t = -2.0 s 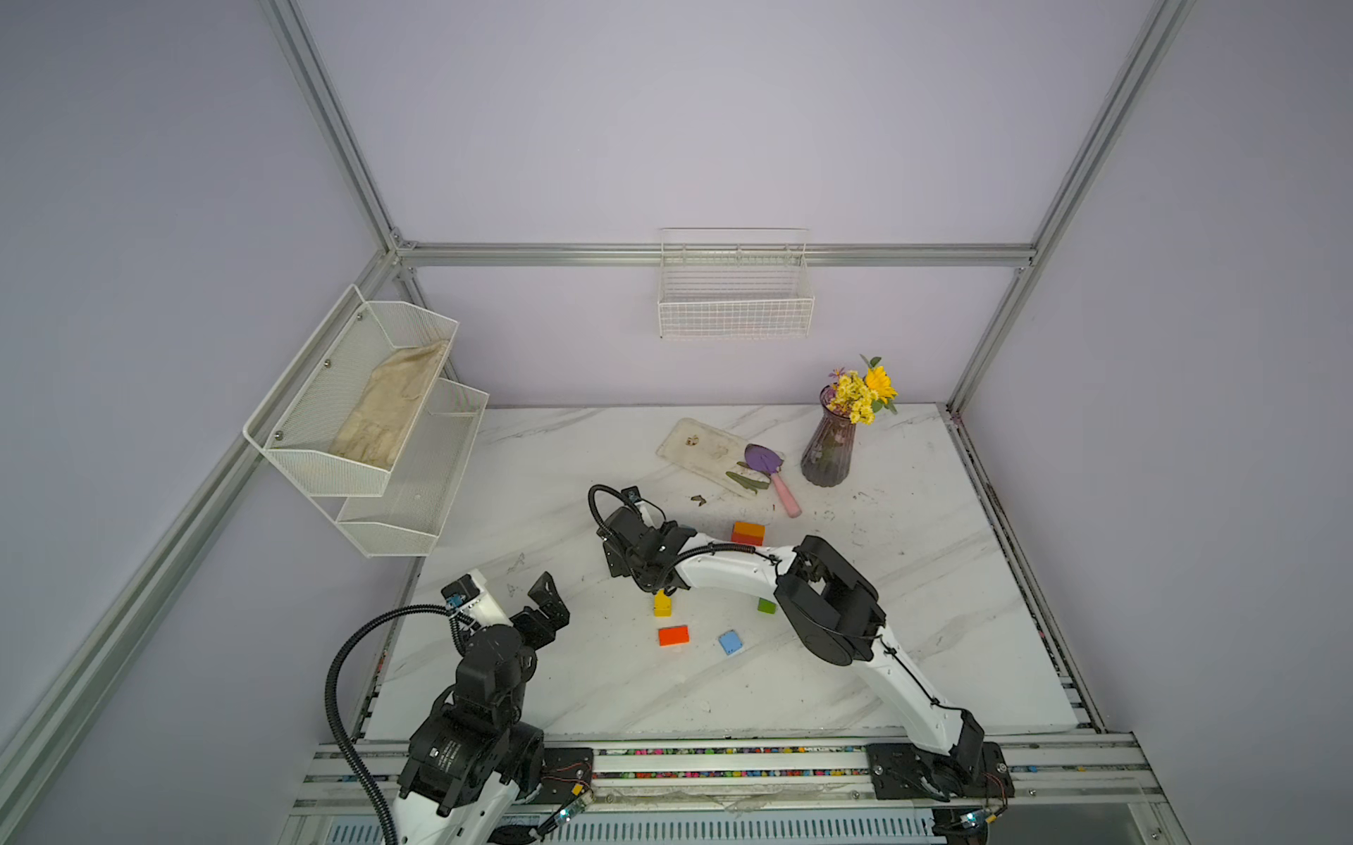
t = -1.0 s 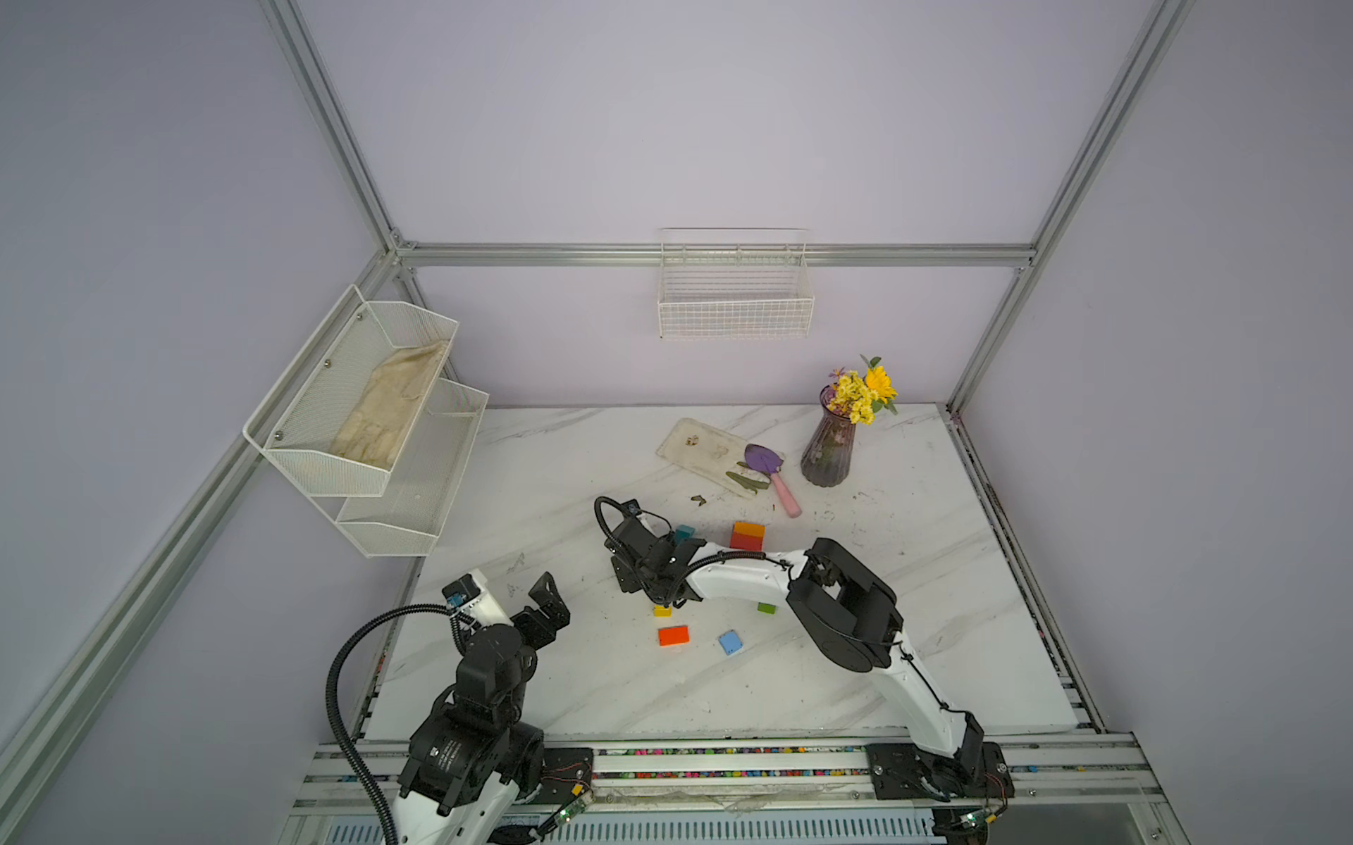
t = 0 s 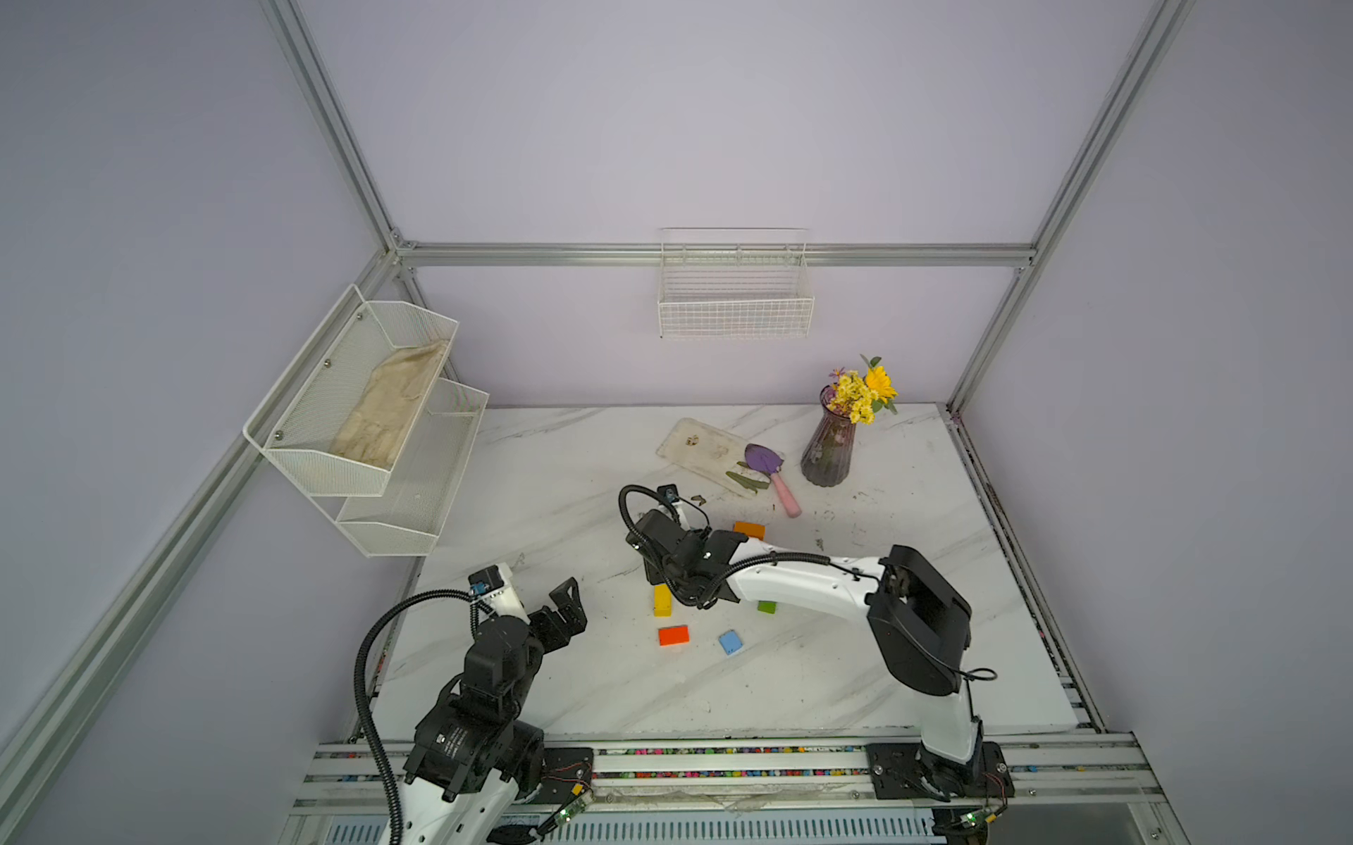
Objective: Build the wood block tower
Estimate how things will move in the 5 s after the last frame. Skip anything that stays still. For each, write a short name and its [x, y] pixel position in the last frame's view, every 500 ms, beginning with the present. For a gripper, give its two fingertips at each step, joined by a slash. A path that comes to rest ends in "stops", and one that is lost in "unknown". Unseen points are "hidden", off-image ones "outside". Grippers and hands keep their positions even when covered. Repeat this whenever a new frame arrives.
robot's left gripper: [524, 603]/[575, 582] [529, 601]/[579, 581] [529, 600]/[579, 581] [529, 600]/[579, 581] [529, 600]/[579, 581] [529, 600]/[579, 581] [529, 600]/[579, 581] [528, 600]/[579, 581] [531, 599]/[581, 580] [609, 596]/[657, 590] [637, 577]/[686, 574]
robot's right gripper: [650, 550]/[680, 541] [726, 523]/[757, 526] [741, 523]/[770, 530] [731, 525]/[759, 531] [729, 524]/[758, 530] [730, 524]/[758, 531] [734, 527]/[762, 534] [731, 526]/[766, 533] [758, 524]/[795, 531] [782, 548]/[807, 556] [767, 548]/[790, 555]

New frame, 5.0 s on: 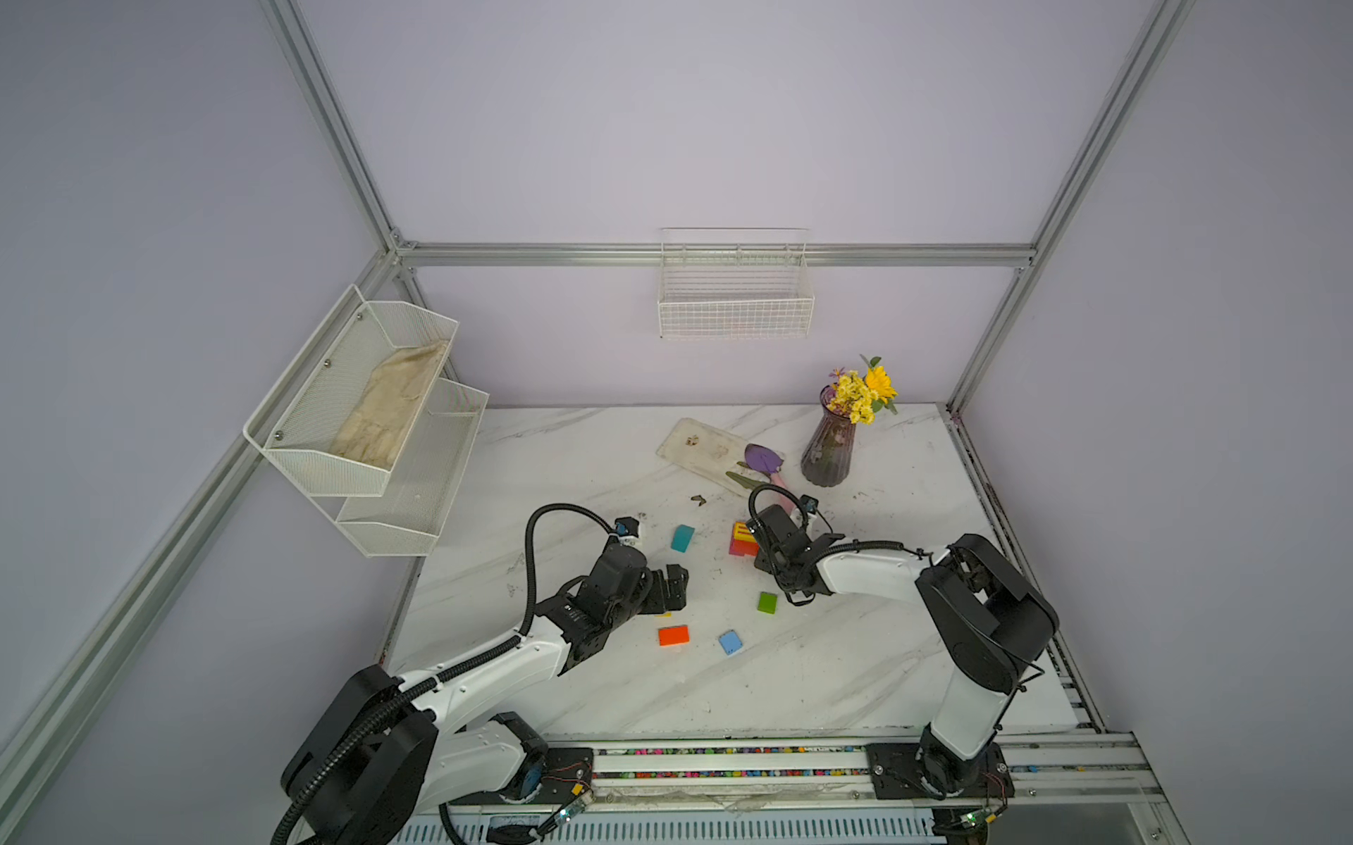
robot's left gripper: [637, 577]/[686, 574] [637, 575]/[685, 573] [637, 576]/[686, 573] [637, 576]/[686, 573] [637, 576]/[686, 573] [637, 576]/[686, 573] [638, 575]/[687, 573] [664, 540]/[714, 539] [668, 523]/[717, 525] stops

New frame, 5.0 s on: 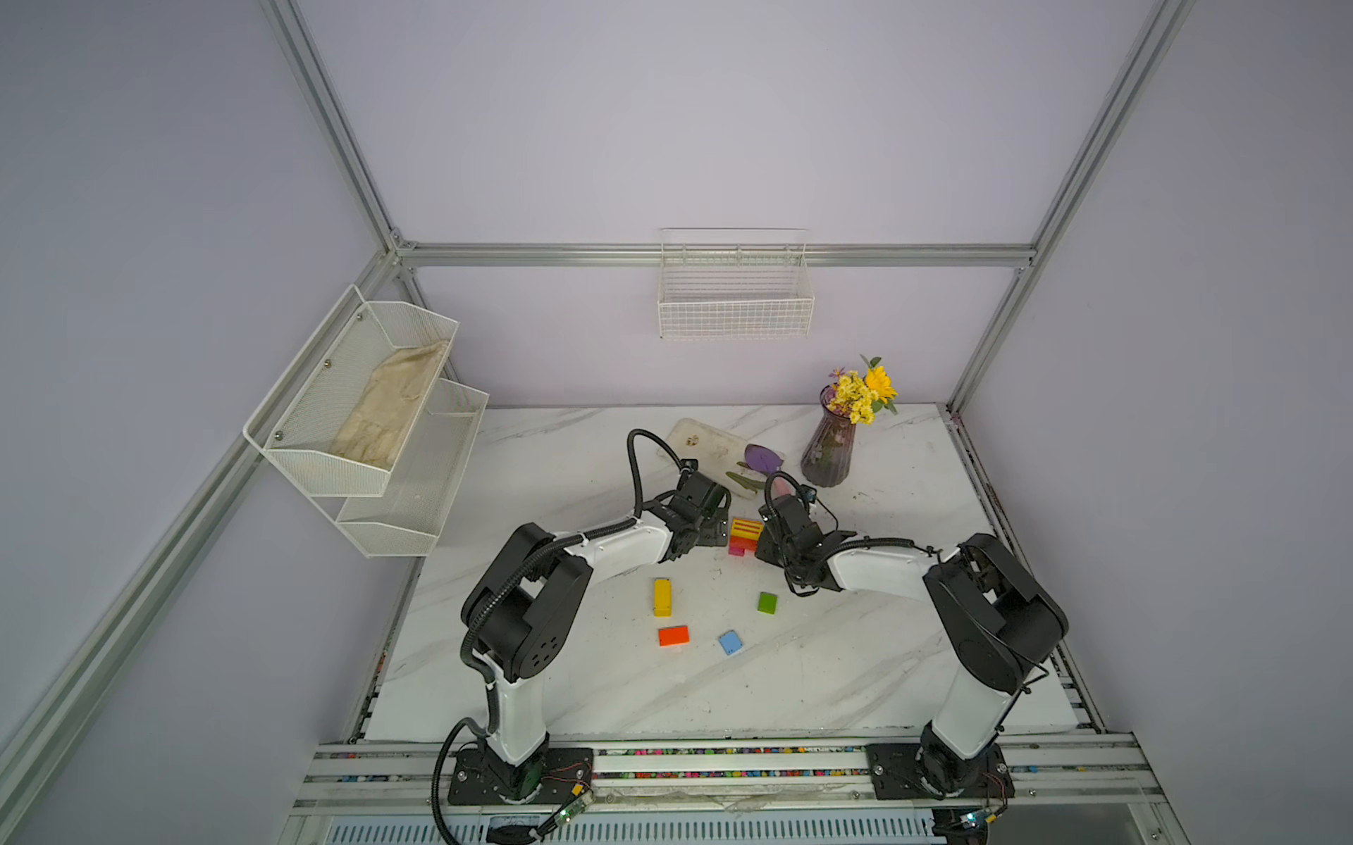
robot's left gripper: [668, 519]/[717, 521] [580, 520]/[639, 512] [499, 583]/[558, 557] stops
robot's right gripper: [766, 537]/[779, 541] [775, 528]/[805, 535] [703, 547]/[734, 544] [741, 469]/[753, 470] [750, 497]/[755, 497] [750, 501]/[755, 501] [753, 512]/[757, 511] stops

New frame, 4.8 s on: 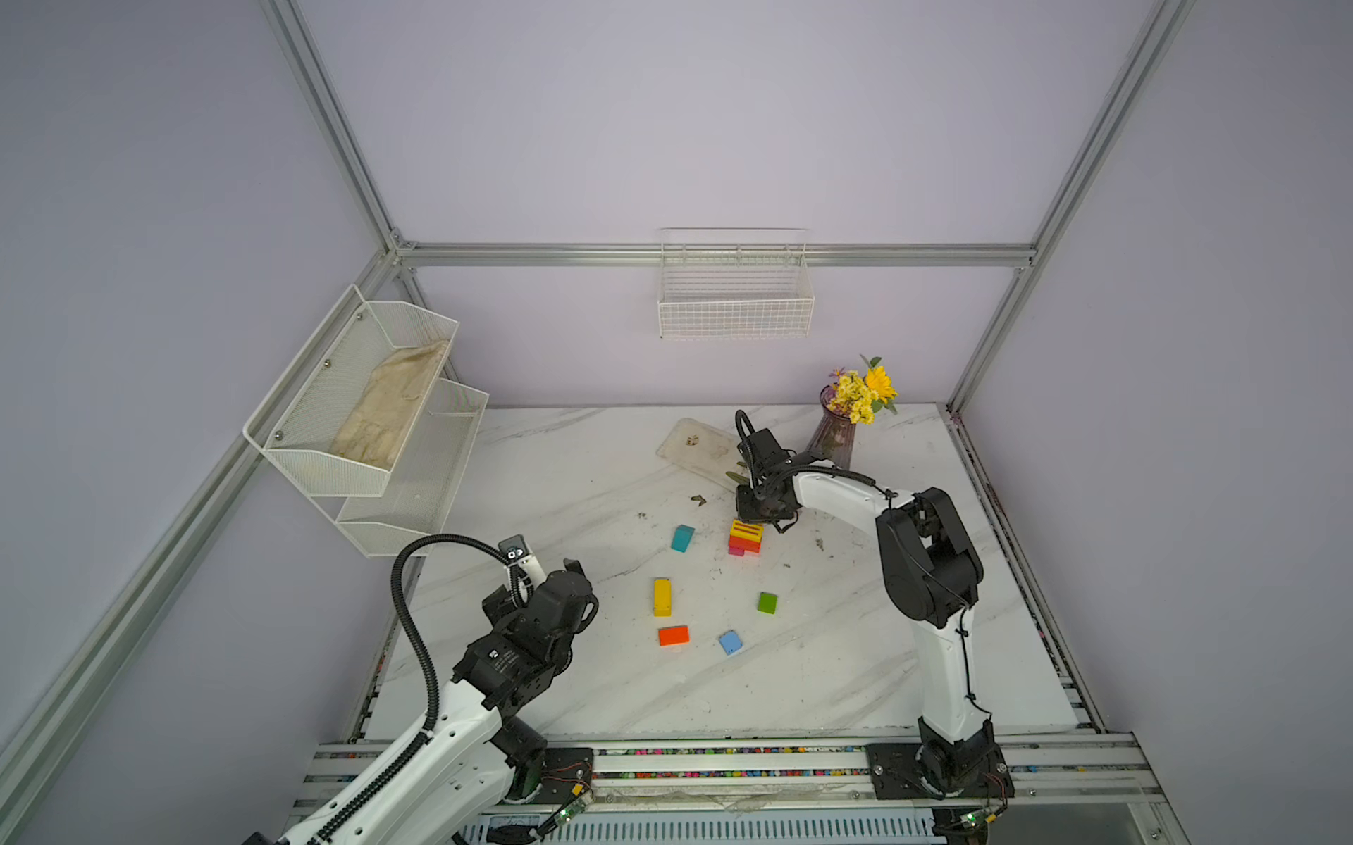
robot's right gripper: [746, 512]/[753, 512] [745, 512]/[755, 511] [749, 477]/[787, 475] [642, 595]/[684, 574] [642, 609]/[681, 590] [665, 606]/[702, 591] [689, 591]/[728, 580] [656, 586]/[704, 576] [666, 585]/[704, 578] [666, 579]/[696, 574] [687, 543]/[717, 542]

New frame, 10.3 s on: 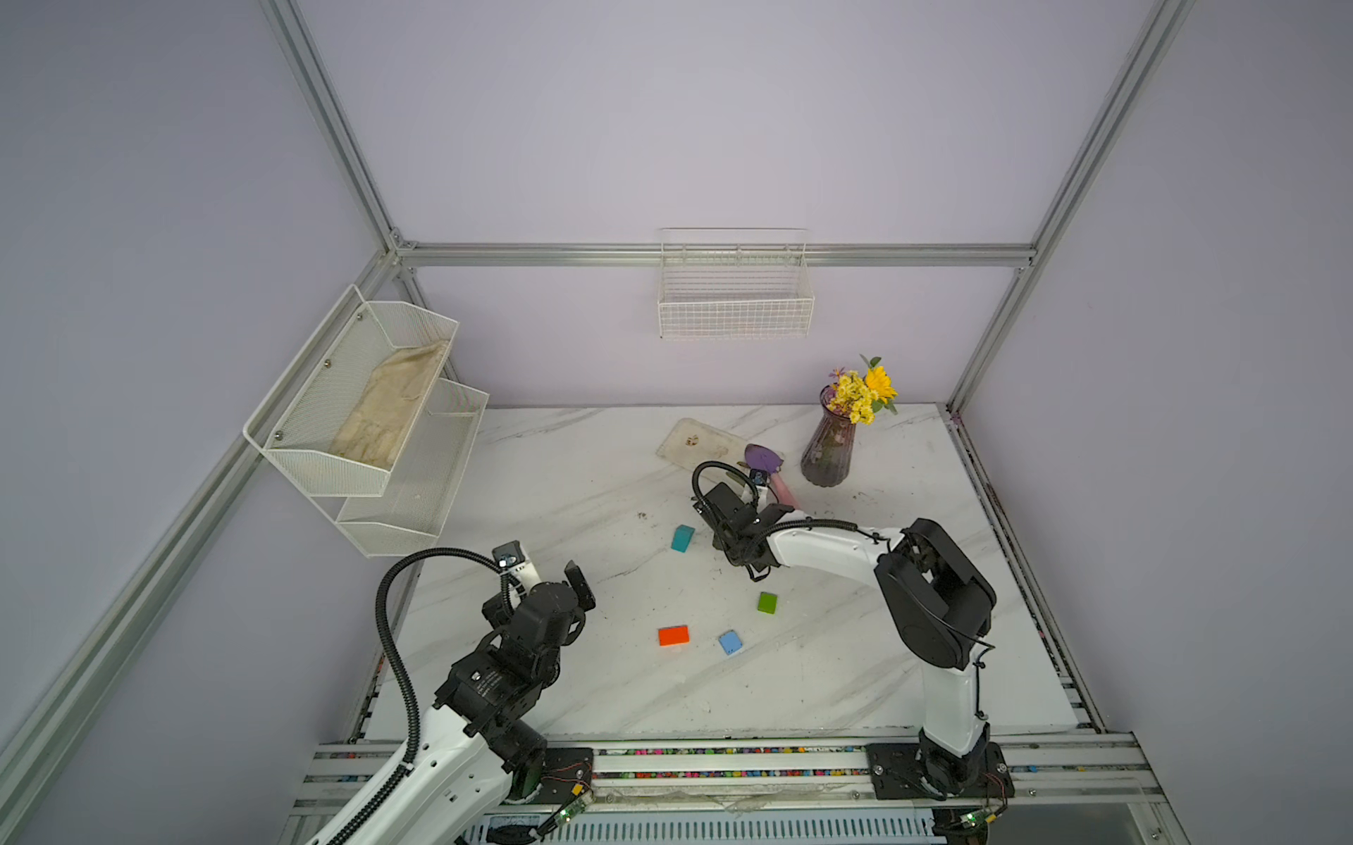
robot's right gripper: [728, 525]/[762, 530] [727, 515]/[775, 521] [733, 553]/[781, 551] [749, 606]/[789, 602] [744, 606]/[773, 604] [753, 600]/[773, 599] [760, 594]/[776, 594] [780, 545]/[797, 547] [785, 459]/[801, 464] [753, 479]/[769, 480] [753, 497]/[769, 499]

